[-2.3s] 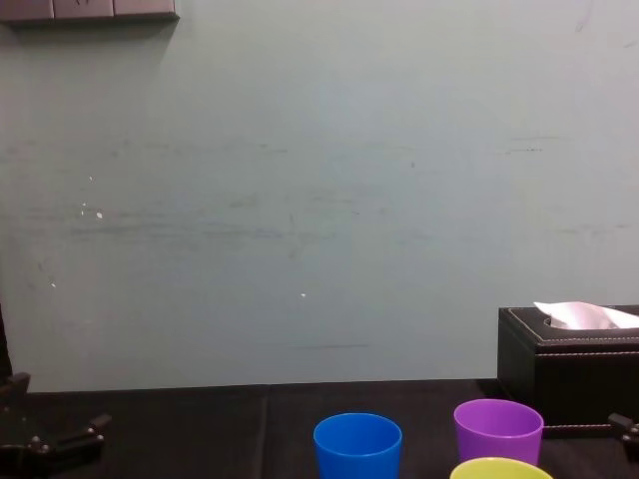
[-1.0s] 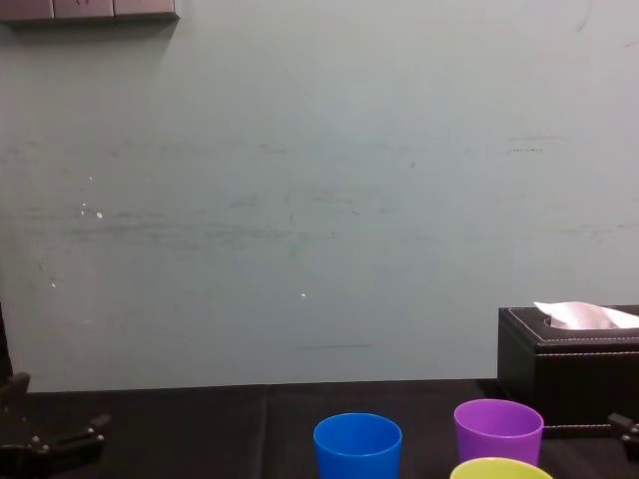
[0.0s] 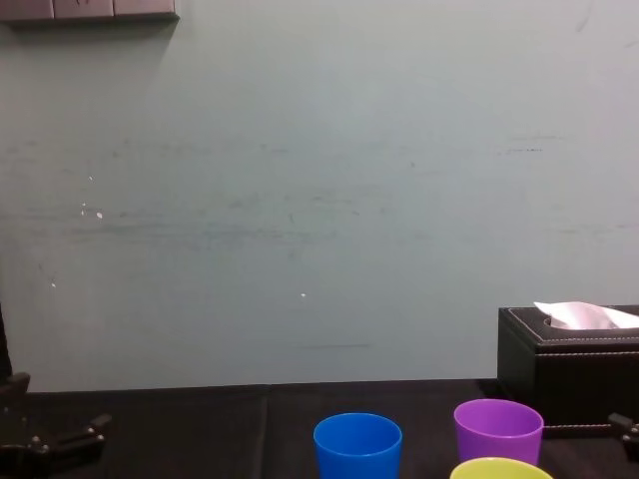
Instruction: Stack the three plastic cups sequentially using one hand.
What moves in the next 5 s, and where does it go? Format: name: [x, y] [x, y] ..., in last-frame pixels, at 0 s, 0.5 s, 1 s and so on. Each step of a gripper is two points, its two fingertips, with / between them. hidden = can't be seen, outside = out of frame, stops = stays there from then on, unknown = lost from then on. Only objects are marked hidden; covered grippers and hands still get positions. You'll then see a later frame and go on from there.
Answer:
yellow plastic cup: [500, 475] [500, 475] [500, 475] [500, 475] [500, 475] [500, 475] [500, 475] [500, 475] [498, 475] [511, 466] [497, 440]
right gripper: [612, 421]/[637, 391] [611, 418]/[637, 389] [597, 434]/[637, 413] [573, 462]/[634, 454] [540, 477]/[616, 477] [509, 477]/[589, 477] [480, 477]/[563, 477] [464, 477]/[547, 477] [463, 477]/[527, 477] [474, 477]/[535, 465] [460, 448]/[519, 422]

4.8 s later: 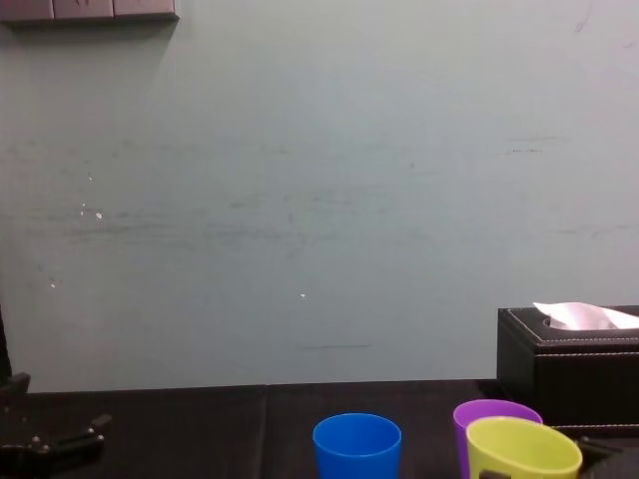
yellow plastic cup: [521, 460] [461, 411] [416, 367] [385, 358] [361, 358] [356, 379] [353, 395] [355, 416] [357, 440] stops
right gripper: [482, 477]/[544, 455] [426, 401]/[481, 372] [382, 352]/[434, 327] [351, 344]/[402, 321] [329, 345]/[378, 321] [323, 368]/[372, 342] [319, 385]/[368, 358] [318, 392]/[371, 362] [333, 398]/[393, 360] [391, 432]/[461, 388] [456, 469]/[535, 432]

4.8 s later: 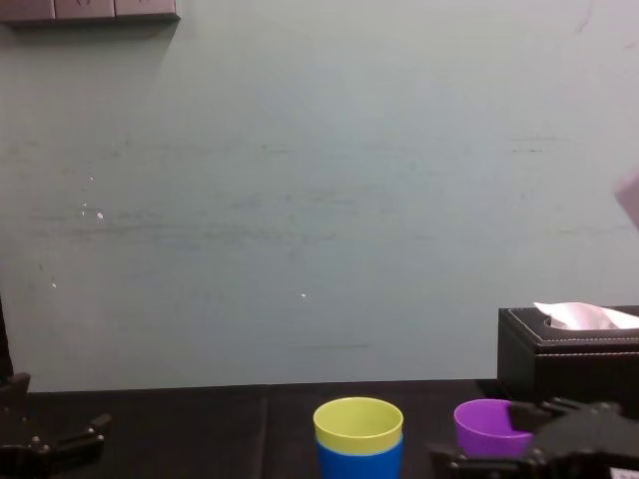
purple plastic cup: [498, 446] [498, 446] [498, 446] [498, 446] [498, 446] [497, 446] [496, 445] [495, 444] [473, 401] [450, 358] [427, 314]
right gripper: [432, 462]/[511, 415] [491, 477]/[571, 458] [510, 477]/[590, 459] [501, 477]/[581, 457] [488, 470]/[564, 445] [473, 466]/[545, 441] [458, 464]/[526, 440] [443, 462]/[507, 439] [422, 412]/[483, 391] [401, 363]/[459, 342] [379, 313]/[435, 293]

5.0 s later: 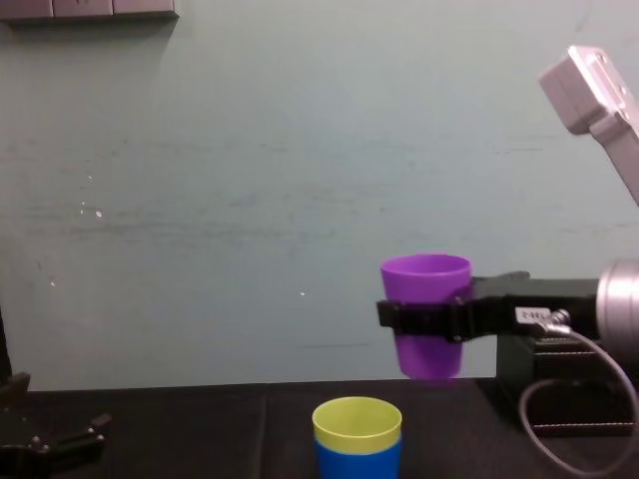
purple plastic cup: [427, 314] [395, 321] [363, 328] [350, 341] [350, 357] [350, 368] [350, 380] [351, 395] [352, 416] [352, 424] [352, 424]
right gripper: [379, 313]/[435, 293] [348, 320]/[402, 300] [316, 326]/[369, 307] [304, 339]/[355, 320] [304, 357]/[355, 336] [304, 371]/[355, 349] [304, 385]/[355, 362] [304, 391]/[360, 367] [305, 385]/[371, 358] [360, 370]/[435, 345] [441, 398]/[522, 380]

